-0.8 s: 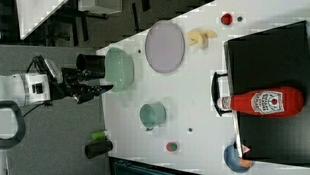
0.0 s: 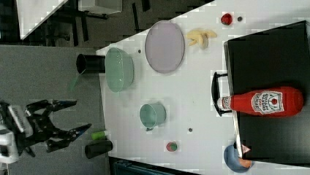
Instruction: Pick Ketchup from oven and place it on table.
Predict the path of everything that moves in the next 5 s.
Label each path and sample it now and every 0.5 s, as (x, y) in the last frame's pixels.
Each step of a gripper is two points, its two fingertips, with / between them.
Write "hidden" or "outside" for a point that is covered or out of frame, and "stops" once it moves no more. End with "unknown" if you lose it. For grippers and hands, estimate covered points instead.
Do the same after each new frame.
red plush ketchup bottle: (265, 102) (265, 102) (265, 102) (265, 103) (265, 103) (239, 98) (180, 94) (134, 88) (155, 96) (173, 99) (188, 101)
black two-finger gripper: (77, 102)/(92, 125) (160, 93)/(170, 124) (213, 87)/(218, 122) (241, 84)/(244, 119) (269, 80)/(269, 116) (246, 81)/(248, 112) (190, 76)/(196, 104) (139, 71)/(151, 94) (158, 85)/(169, 99) (173, 90)/(182, 101) (182, 89)/(191, 101)

